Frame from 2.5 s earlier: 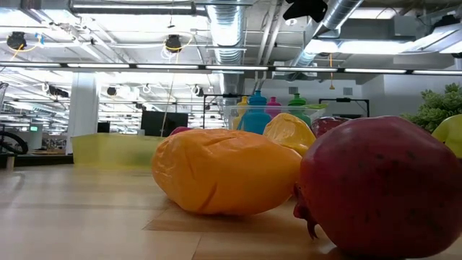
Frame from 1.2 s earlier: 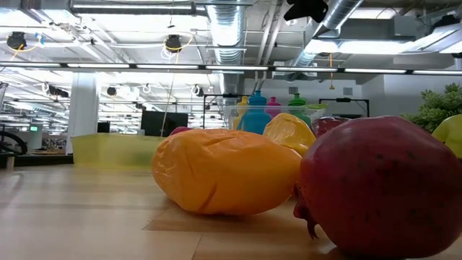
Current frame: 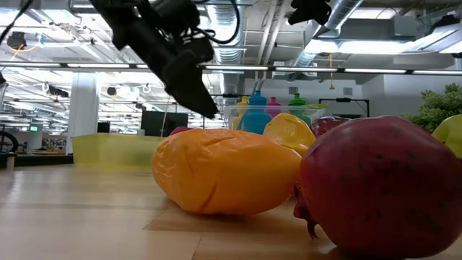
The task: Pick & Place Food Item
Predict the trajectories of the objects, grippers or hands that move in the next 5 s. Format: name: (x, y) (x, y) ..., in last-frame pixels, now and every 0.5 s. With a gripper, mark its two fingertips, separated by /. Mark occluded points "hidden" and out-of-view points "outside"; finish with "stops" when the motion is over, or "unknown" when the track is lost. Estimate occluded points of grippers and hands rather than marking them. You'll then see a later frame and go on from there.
robot's left gripper: (215, 117)/(217, 112) (219, 140)/(219, 142) (206, 146)/(202, 150) (204, 151)/(199, 155) (195, 158)/(196, 159) (209, 98)/(209, 98) (170, 11)/(170, 11) (191, 68)/(191, 68) (206, 67)/(208, 63) (211, 34)/(214, 25) (201, 83)/(204, 76)
robot's right gripper: (291, 8)/(289, 23) (291, 8)/(289, 22) (291, 8)/(289, 22) (291, 8)/(289, 22) (291, 8)/(289, 22) outside outside outside outside outside outside

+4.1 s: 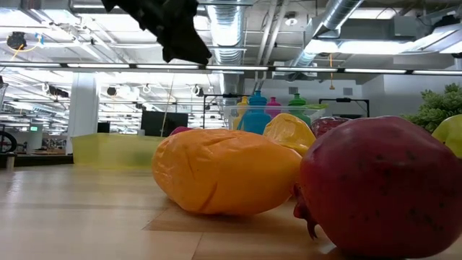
robot's left gripper: (208, 63)/(210, 57) (209, 37)/(212, 28) (202, 96)/(207, 90) (203, 132)/(210, 131) (202, 134)/(210, 130) (202, 134)/(211, 130) (201, 134)/(212, 129) (203, 133)/(214, 128) (210, 108)/(221, 103) (198, 141)/(210, 141) (204, 161)/(214, 159)

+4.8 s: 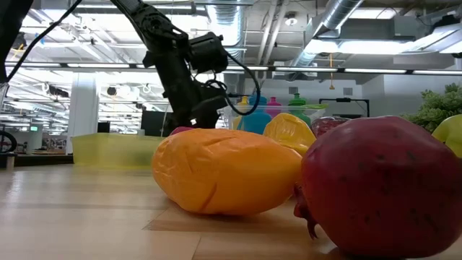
shiny dark red food item: (335, 136) (338, 135) (342, 135) stops
robot's left gripper: (201, 159)/(213, 157) (206, 162)/(209, 161) (210, 151)/(210, 151) (217, 111)/(217, 111) (198, 121)/(201, 120) (193, 136)/(206, 134) (192, 158)/(203, 158) (197, 159)/(197, 159) (204, 148)/(204, 148) (206, 147)/(206, 147) (208, 141)/(208, 141)

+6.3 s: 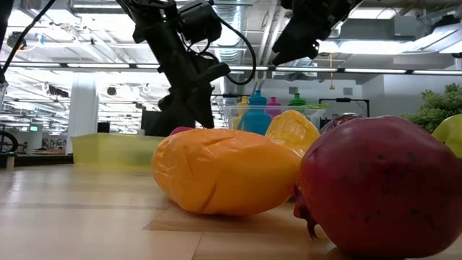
robot's left gripper: (212, 128)/(212, 128) (212, 127)/(212, 127) (208, 112)/(208, 112) (204, 115)/(212, 110) (190, 157)/(201, 155) (196, 161)/(196, 161) (202, 136)/(202, 136) (204, 131)/(204, 131) (202, 124)/(202, 124) (177, 124)/(177, 124) (178, 126)/(176, 125)
robot's right gripper: (273, 52)/(274, 64) (276, 30)/(276, 44) (284, 22)/(283, 37) (287, 21)/(285, 38) (287, 21)/(285, 39) (288, 22)/(285, 39) (288, 22)/(285, 39) (286, 26)/(284, 42) (250, 74)/(250, 83) (244, 86)/(243, 98) (249, 82)/(248, 95)

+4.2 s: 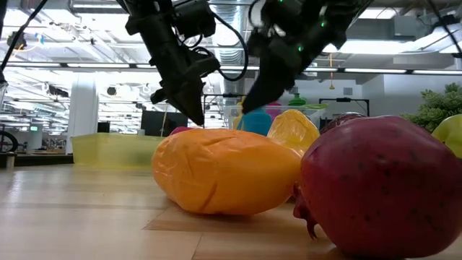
robot's left gripper: (201, 124)/(201, 124) (178, 126)/(179, 126) (188, 136)/(185, 136) (173, 158)/(166, 164) (191, 130)/(186, 134) (194, 162)/(188, 166) (187, 170)/(187, 171) (185, 152)/(185, 152) (193, 135)/(193, 135) (196, 133)/(196, 133) (198, 132)/(198, 132)
robot's right gripper: (243, 105)/(243, 111) (245, 79)/(244, 92) (251, 84)/(250, 98) (252, 85)/(252, 99) (252, 85)/(252, 100) (253, 86)/(253, 101) (254, 86)/(254, 101) (252, 84)/(252, 99) (250, 83)/(248, 96) (213, 100)/(211, 105) (208, 123)/(206, 117)

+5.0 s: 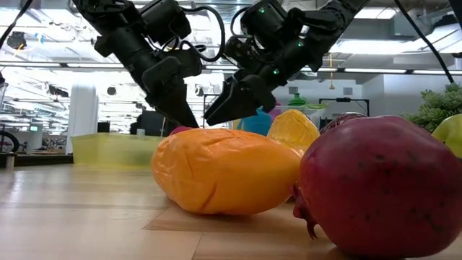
blue tin can: hidden hidden (149, 163) (150, 163) (152, 163) (158, 163) (153, 146) (128, 152) hidden hidden hidden
shiny dark red food item: (345, 134) (349, 134) (354, 134) (362, 134) (370, 134) (401, 136) (414, 141) stops
magenta toy fruit: (183, 144) (183, 144) (183, 144) (183, 144) (183, 144) (183, 144) (183, 144) (183, 144) (196, 144) (209, 144) (215, 144)
robot's left gripper: (198, 132)/(198, 132) (202, 115)/(202, 115) (204, 112)/(204, 112) (135, 116)/(135, 116) (112, 151)/(125, 146) (138, 155)/(141, 154) (152, 156)/(152, 156) (163, 153)/(163, 153) (112, 126)/(112, 126) (131, 151)/(131, 151) (165, 132)/(165, 132)
robot's right gripper: (208, 123)/(206, 117) (208, 141)/(206, 130) (203, 158)/(201, 155) (199, 136)/(199, 136) (201, 117)/(199, 118) (197, 166)/(196, 165) (189, 131)/(188, 132) (182, 108)/(181, 111) (190, 111)/(188, 114) (188, 123)/(187, 126) (205, 138)/(204, 140)

